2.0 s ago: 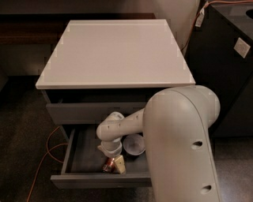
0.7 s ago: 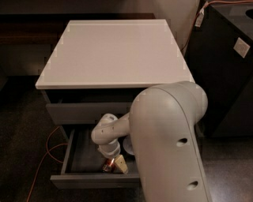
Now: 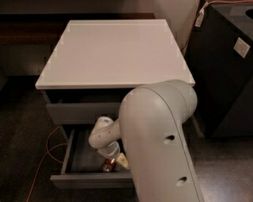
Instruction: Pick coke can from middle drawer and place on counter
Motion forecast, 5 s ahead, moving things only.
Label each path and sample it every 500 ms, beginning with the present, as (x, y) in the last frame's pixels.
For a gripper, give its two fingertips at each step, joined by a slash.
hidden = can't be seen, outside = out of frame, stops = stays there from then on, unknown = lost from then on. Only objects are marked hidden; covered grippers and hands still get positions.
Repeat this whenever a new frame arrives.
red coke can: (110, 163) (110, 163) (110, 163) (112, 163) (109, 163) (104, 162) (100, 160) (98, 158) (97, 157) (97, 154) (96, 151)
robot gripper: (101, 155)/(129, 169) (102, 156)/(130, 168) (103, 156)/(130, 166) (107, 158)/(123, 164) (106, 157)/(118, 163) (102, 155)/(114, 162) (98, 152)/(110, 160) (97, 150)/(109, 159) (96, 148)/(108, 159) (96, 145)/(108, 157) (96, 142)/(108, 155)

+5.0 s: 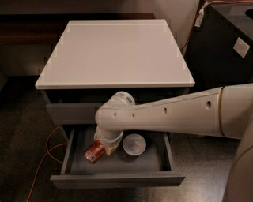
red coke can: (96, 151) (96, 144) (96, 135) (97, 124) (99, 113) (101, 101) (104, 86) (107, 80) (112, 70) (117, 62) (119, 60)
robot gripper: (96, 142)/(108, 155) (96, 135)/(109, 149) (96, 125)/(109, 140) (97, 114)/(110, 129) (99, 103)/(113, 118) (101, 90)/(115, 107) (104, 74)/(118, 92) (108, 69)/(121, 88) (115, 58)/(124, 78) (121, 52)/(127, 71) (122, 50)/(128, 69)

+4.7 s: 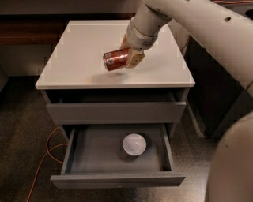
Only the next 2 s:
red coke can: (119, 59) (119, 61) (118, 62) (118, 63) (118, 64)
robot gripper: (123, 49)/(128, 68) (122, 51)/(128, 69) (122, 53)/(127, 70) (122, 51)/(128, 72) (120, 42)/(131, 75)

